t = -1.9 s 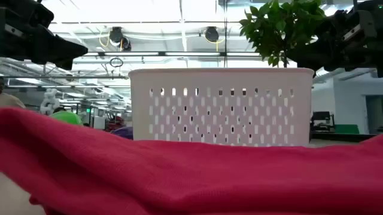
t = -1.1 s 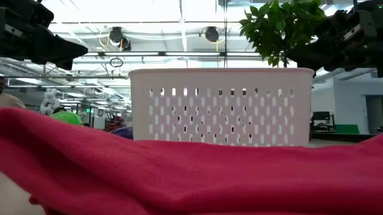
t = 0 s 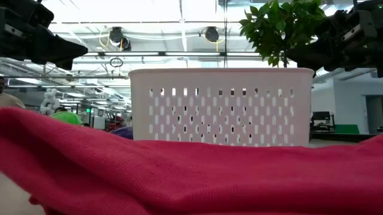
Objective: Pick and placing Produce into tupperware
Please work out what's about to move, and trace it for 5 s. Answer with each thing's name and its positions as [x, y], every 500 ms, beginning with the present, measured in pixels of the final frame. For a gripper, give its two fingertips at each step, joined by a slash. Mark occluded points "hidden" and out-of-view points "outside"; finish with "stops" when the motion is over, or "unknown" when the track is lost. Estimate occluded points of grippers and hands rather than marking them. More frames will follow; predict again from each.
robot's left gripper: [86, 51]/[85, 50] [86, 51]/[85, 50] [86, 50]/[85, 49] [89, 39]/[88, 37] [102, 26]/[102, 26] [124, 48]/[124, 48] [127, 79]/[126, 79] [114, 87]/[114, 87] [124, 85]/[124, 85] [132, 90]/[131, 89] [135, 92]/[122, 80]

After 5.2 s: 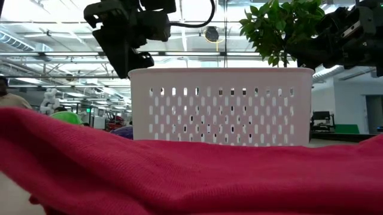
purple toy eggplant: [126, 135] [126, 135] [126, 135] [126, 135] [126, 135] [126, 135] [128, 124] [133, 97] [147, 76] [166, 66] [184, 56]
robot's left gripper: [141, 92]/[125, 79] [142, 105]/[125, 94] [141, 124]/[124, 118] [142, 139]/[122, 137] [142, 151]/[124, 154] [137, 152]/[124, 155] [133, 138]/[125, 138] [152, 107]/[143, 105] [156, 89]/[148, 87] [178, 58]/[171, 50] [201, 56]/[195, 48]

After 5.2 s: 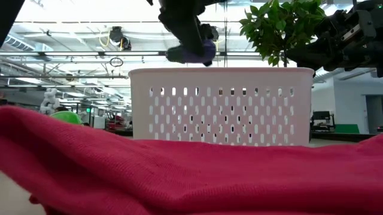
purple toy eggplant: [191, 53] [194, 81] [195, 101] [195, 115] [195, 124] [195, 129] [196, 130] [197, 134] stops
robot's left gripper: [208, 64]/[202, 57] [221, 93]/[214, 90] [220, 108]/[212, 108] [218, 124]/[211, 126] [216, 130]/[210, 130] [215, 139]/[208, 139] [215, 139]/[206, 140] [215, 126]/[206, 128] [210, 108]/[199, 108] [219, 90]/[214, 89] [202, 89]/[202, 89]

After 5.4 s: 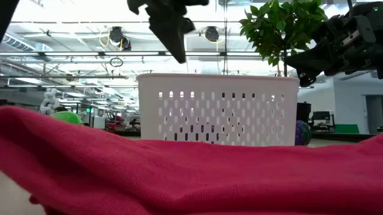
robot's left gripper: [183, 62]/[183, 62] [162, 32]/[162, 32] [135, 38]/[135, 38] [120, 56]/[120, 56] [120, 59]/[120, 59] [121, 56]/[121, 56] [121, 57]/[121, 57] [121, 57]/[121, 57] [121, 57]/[121, 56] [121, 55]/[121, 54] [120, 60]/[120, 60]
robot's right gripper: [285, 71]/[285, 71] [285, 69]/[285, 69] [285, 69]/[285, 69] [284, 73]/[284, 73] [283, 80]/[283, 80] [275, 71]/[275, 71] [272, 76]/[272, 76] [280, 72]/[280, 72] [280, 67]/[280, 68] [294, 69]/[294, 69] [289, 90]/[289, 90]

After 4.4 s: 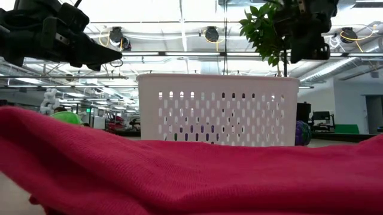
purple toy grapes: [294, 133] [294, 133] [294, 133] [294, 133] [294, 133] [294, 133] [294, 133] [294, 133] [293, 130] [289, 112] [285, 94]
robot's left gripper: [121, 54]/[121, 54] [120, 59]/[120, 59] [120, 60]/[120, 60] stops
robot's right gripper: [291, 66]/[291, 66] [294, 90]/[294, 90] [270, 83]/[270, 83] [287, 103]/[287, 103] [285, 100]/[291, 106] [283, 110]/[299, 124] [282, 125]/[297, 138] [281, 142]/[295, 151] [282, 145]/[293, 150] [279, 143]/[286, 147] [276, 103]/[283, 111]

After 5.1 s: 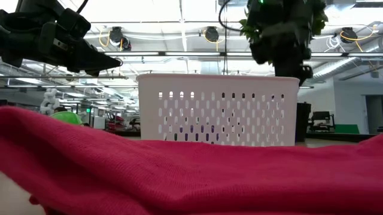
purple toy grapes: [284, 91] [282, 71] [277, 69] [258, 64] [233, 64] [235, 88] [237, 107] [241, 119] [241, 122] [240, 128] [240, 130]
robot's right gripper: [277, 94]/[283, 102] [282, 77]/[287, 86] [279, 77]/[282, 86] [255, 64]/[255, 76] [240, 75]/[233, 85] [242, 105]/[229, 110] [237, 107]/[220, 111] [246, 131]/[232, 133] [245, 132]/[229, 135] [244, 131]/[225, 134] [238, 110]/[222, 116]

